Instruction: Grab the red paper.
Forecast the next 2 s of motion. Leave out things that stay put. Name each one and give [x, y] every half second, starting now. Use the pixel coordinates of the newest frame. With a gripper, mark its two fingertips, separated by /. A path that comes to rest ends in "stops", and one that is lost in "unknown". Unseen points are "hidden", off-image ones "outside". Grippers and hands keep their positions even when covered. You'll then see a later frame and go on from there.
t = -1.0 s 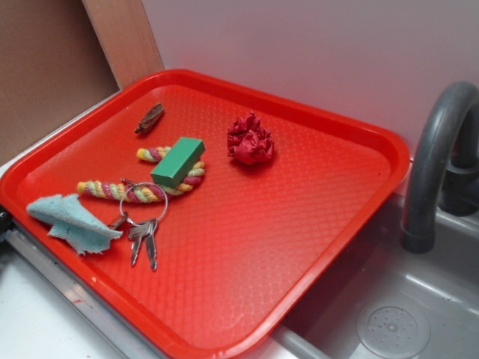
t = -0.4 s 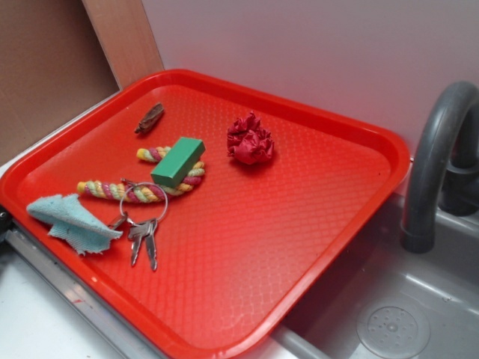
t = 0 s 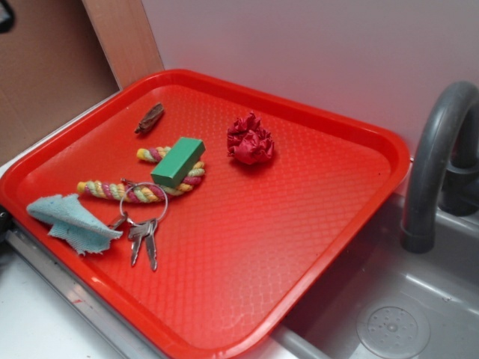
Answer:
robot's right gripper: outside [77, 25]/[87, 38] [169, 65]/[183, 82] [212, 93]/[228, 117] [229, 111]/[244, 134]

